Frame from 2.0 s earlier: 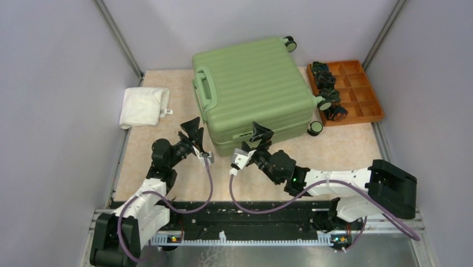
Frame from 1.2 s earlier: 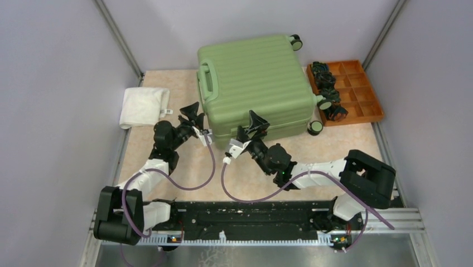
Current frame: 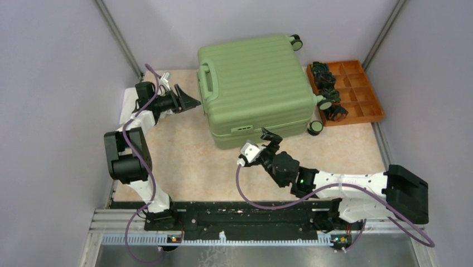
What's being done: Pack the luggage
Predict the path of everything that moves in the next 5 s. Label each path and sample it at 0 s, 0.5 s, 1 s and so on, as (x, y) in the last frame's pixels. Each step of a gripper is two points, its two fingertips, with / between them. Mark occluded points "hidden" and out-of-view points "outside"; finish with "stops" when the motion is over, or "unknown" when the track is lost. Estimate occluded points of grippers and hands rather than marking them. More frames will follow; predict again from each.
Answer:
robot's left gripper: (196, 105)/(201, 102) (203, 102)/(204, 99) (204, 100)/(204, 98) (205, 95)/(205, 93) (205, 93)/(205, 91) (204, 92)/(205, 90) (202, 91)/(204, 90) (195, 107)/(202, 121) (203, 110)/(210, 127) (210, 117)/(213, 130) (219, 119)/(218, 128)
robot's right gripper: (248, 144)/(262, 128) (249, 144)/(262, 127) (252, 140)/(267, 123) (249, 139)/(259, 122) (244, 132)/(252, 119) (242, 131)/(249, 119) (237, 122)/(245, 111) (236, 124)/(242, 113) (236, 124)/(242, 112) stops

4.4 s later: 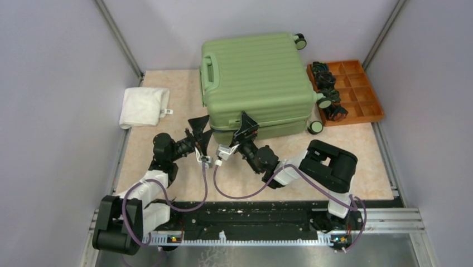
robot's left gripper: (210, 117)/(213, 130) (217, 118)/(217, 127) (222, 119)/(221, 125) (225, 114)/(224, 117) (224, 116)/(224, 120) (224, 115)/(224, 120) (225, 114)/(225, 119) (225, 113)/(225, 119) (223, 111)/(223, 117) stops
robot's right gripper: (236, 123)/(243, 111) (239, 122)/(245, 110) (238, 121)/(245, 109) (239, 121)/(247, 108) (251, 127)/(270, 112) (296, 136)/(318, 135) (306, 131)/(324, 130) (307, 117)/(322, 113) (300, 124)/(315, 118) (300, 126)/(312, 120) (301, 121)/(309, 116)

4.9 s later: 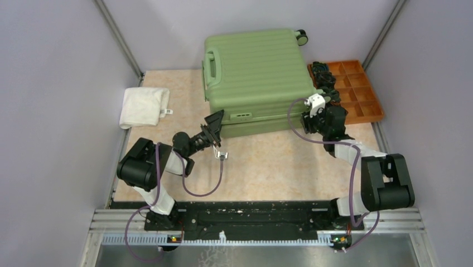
robot's left gripper: (223, 110)/(223, 116) (223, 108)/(223, 115) (223, 108)/(224, 115) (224, 108)/(224, 114) (223, 106)/(223, 112) (227, 117)/(226, 122) (228, 119)/(228, 124) (222, 120)/(222, 131) (208, 117)/(208, 138) (173, 83)/(187, 92) (189, 100)/(200, 108)
robot's right gripper: (301, 120)/(309, 116) (305, 119)/(306, 118) (305, 119)/(306, 118) (300, 121)/(302, 121) (294, 122)/(296, 121) (271, 127)/(271, 126) (243, 131)/(244, 130) (232, 136)/(236, 132) (249, 135)/(262, 128) (308, 72)/(321, 76) (308, 65)/(314, 68)

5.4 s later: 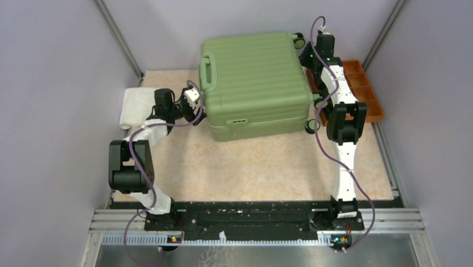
green hard-shell suitcase: (256, 86) (251, 89) (238, 99) (238, 100) (238, 100) (232, 95) stops
robot's left gripper: (199, 103)/(208, 114) (210, 123)/(215, 138) (197, 136)/(203, 153) (155, 90)/(170, 98) (154, 95)/(169, 99) (168, 105)/(180, 113) (179, 113)/(188, 129) (185, 110)/(192, 128) stops
robot's right gripper: (294, 62)/(298, 63) (280, 60)/(283, 61) (284, 67)/(303, 68) (322, 94)/(341, 105) (292, 141)/(296, 142) (281, 116)/(289, 119) (276, 126)/(290, 125) (257, 142)/(268, 130) (247, 148)/(255, 136) (249, 144)/(249, 144) (250, 146)/(250, 146)

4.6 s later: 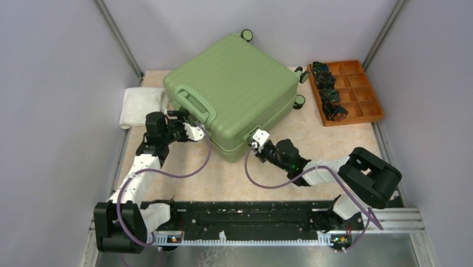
robot's left gripper: (186, 110)/(192, 126) (187, 111)/(193, 127) (192, 113)/(196, 129) (196, 115)/(199, 129) (196, 115)/(199, 130) (196, 115)/(199, 130) (198, 116)/(200, 131) (200, 117)/(202, 132) (200, 119)/(203, 139) (162, 92)/(173, 106) (160, 89)/(174, 93)
robot's right gripper: (248, 144)/(248, 144) (250, 146)/(250, 146) (237, 162)/(238, 162) (258, 147)/(270, 138) (257, 159)/(268, 144) (252, 145)/(257, 139) (250, 149)/(250, 148) (242, 154)/(242, 154) (227, 151)/(229, 149) (246, 144)/(253, 141) (274, 127)/(278, 128)

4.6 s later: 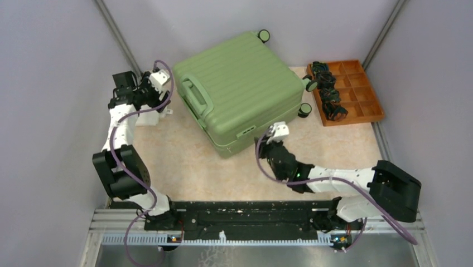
robot's left gripper: (158, 89)/(170, 101) (159, 87)/(172, 90) (167, 63)/(182, 66) (189, 90)/(197, 99) (182, 101)/(192, 111) (177, 101)/(188, 110) (177, 102)/(187, 111) stops
robot's right gripper: (256, 137)/(262, 136) (279, 125)/(282, 127) (292, 119)/(295, 120) (298, 101)/(301, 103) (293, 106)/(301, 106) (288, 135)/(297, 130) (285, 146)/(293, 143) (290, 145)/(299, 141) (282, 150)/(289, 144) (281, 148)/(283, 147) (285, 147)/(286, 147)

